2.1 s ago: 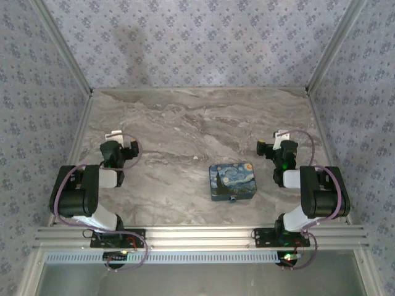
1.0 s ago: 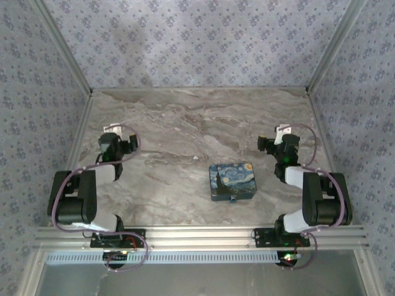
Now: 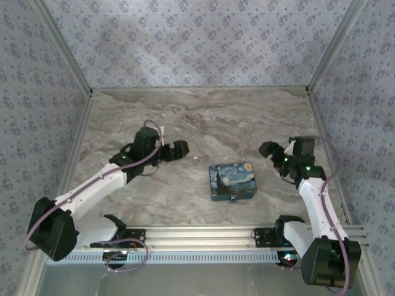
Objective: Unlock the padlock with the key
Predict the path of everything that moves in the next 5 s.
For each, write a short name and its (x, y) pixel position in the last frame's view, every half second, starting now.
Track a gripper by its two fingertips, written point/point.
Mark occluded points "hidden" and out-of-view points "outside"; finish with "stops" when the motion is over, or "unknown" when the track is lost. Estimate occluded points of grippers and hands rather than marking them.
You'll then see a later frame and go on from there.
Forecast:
Starry Night tin box: (233, 181) (230, 180) (227, 180) (218, 172) (208, 162) (200, 154) (200, 151) stops
robot's left gripper: (172, 151)/(187, 147) (203, 176)/(218, 174) (207, 171)/(219, 167) (188, 164)/(198, 159) (179, 151)/(188, 146) (181, 144)/(190, 139) (179, 144)/(189, 139) (169, 142)/(181, 136) (163, 166)/(176, 161) (153, 178)/(165, 171) (152, 180)/(163, 172)
robot's right gripper: (261, 149)/(273, 161) (248, 172)/(260, 183) (240, 177)/(250, 184) (223, 166)/(233, 171) (213, 153)/(223, 158) (211, 149)/(221, 154) (211, 146)/(221, 151) (218, 146)/(231, 151) (208, 114)/(220, 117) (202, 107)/(214, 108) (205, 106)/(215, 107)

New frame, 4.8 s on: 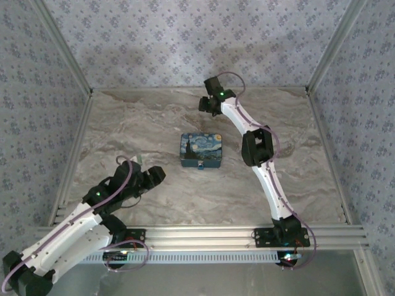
robot's left gripper: (152, 180)/(163, 172) (150, 181)/(161, 173) (148, 182)/(158, 174) (148, 182)/(158, 174) (148, 182)/(158, 174) (152, 176)/(165, 168) (178, 117)/(191, 112) (200, 108)/(211, 105) (199, 117)/(207, 114) (199, 115)/(205, 114) (200, 114)/(204, 112)
robot's right gripper: (204, 107)/(213, 109) (203, 106)/(212, 108) (209, 110)/(210, 110) (207, 108)/(215, 110) (208, 109)/(209, 109) (214, 111)/(219, 112) (238, 105)/(245, 108) (248, 143)/(257, 146) (253, 158)/(261, 161) (253, 165)/(261, 168) (257, 169)/(266, 172)

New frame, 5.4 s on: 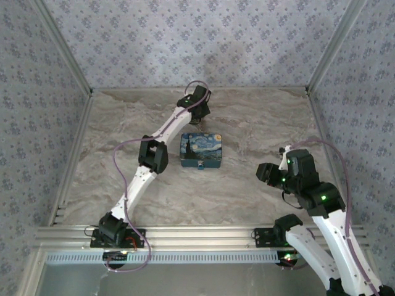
small silver keys on a ring: (204, 118) (207, 118) (207, 118) (207, 118) (207, 118) (208, 118) (209, 118) (209, 118) (212, 118) stops
robot's left gripper: (200, 113)/(200, 113) (190, 111)/(193, 110) (154, 110)/(170, 108) (139, 136)/(155, 131) (143, 152)/(158, 144) (144, 153)/(159, 145) (145, 156)/(159, 147) (145, 156)/(159, 147) (146, 155)/(159, 146) (150, 156)/(164, 147) (152, 155)/(166, 147)
robot's right gripper: (258, 169)/(267, 172) (245, 157)/(261, 163) (235, 132)/(252, 139) (214, 90)/(226, 96) (199, 100)/(206, 105) (196, 98)/(203, 104) (200, 105)/(206, 109) (206, 112)/(214, 115) (210, 108)/(218, 110) (210, 110)/(218, 112) (212, 118)/(218, 119)

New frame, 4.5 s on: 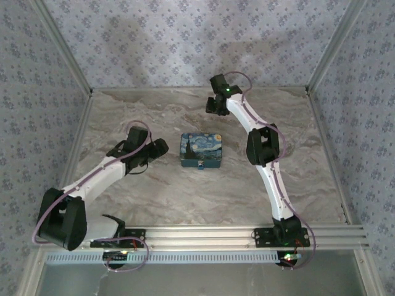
small silver keys on a ring: (212, 118) (214, 120) (221, 113) (228, 106) (226, 122) (223, 143) (221, 152) stops
robot's left gripper: (150, 156)/(164, 147) (152, 155)/(166, 147) (152, 155)/(166, 146) (160, 141)/(174, 134) (186, 130)/(194, 130) (214, 144)/(220, 153) (223, 149)/(226, 155) (221, 148)/(224, 154) (223, 152)/(224, 155) stops
robot's right gripper: (210, 110)/(218, 112) (212, 118)/(218, 119) (217, 118)/(217, 118) (226, 98)/(227, 98) (233, 119)/(233, 119) (225, 147)/(225, 147) (223, 153)/(224, 153) stops

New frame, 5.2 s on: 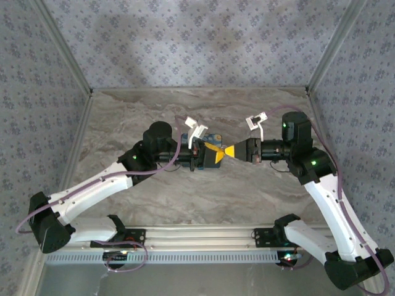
small silver keys on a ring: (223, 151) (223, 152) (224, 152) (224, 153) (224, 154) (225, 157) stops
robot's left gripper: (223, 153)/(223, 154) (221, 149)/(225, 155) (225, 152)/(225, 154) (223, 154)/(223, 154) (222, 156)/(222, 156) (225, 159)/(225, 159) (226, 161)/(226, 161) (224, 160)/(226, 164) (218, 157)/(221, 162) (227, 159)/(228, 162) (228, 161)/(228, 161)

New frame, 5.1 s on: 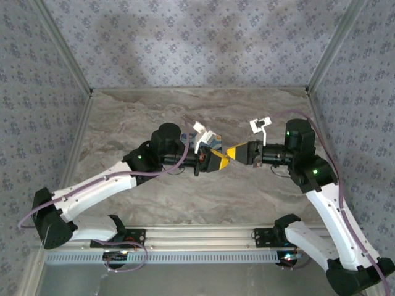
small silver keys on a ring: (228, 157) (226, 159) (223, 168) (225, 174) (223, 175) (223, 176) (215, 167) (219, 157) (222, 153) (224, 152) (226, 151)
robot's left gripper: (228, 161)/(228, 161) (226, 165)/(226, 165) (217, 175)/(217, 175) (221, 179)/(221, 179) (222, 178)/(222, 178) (221, 177)/(221, 177) (205, 163)/(212, 168) (213, 149)/(216, 151) (220, 150)/(221, 152) (222, 153)/(223, 154) (222, 153)/(222, 153)
robot's right gripper: (228, 152)/(229, 151) (233, 154)/(238, 152) (232, 167)/(237, 167) (226, 168)/(230, 166) (224, 172)/(226, 170) (225, 172)/(225, 172) (229, 161)/(229, 161) (223, 156)/(223, 156) (225, 153)/(225, 153) (226, 152)/(226, 152) (228, 157)/(234, 153)

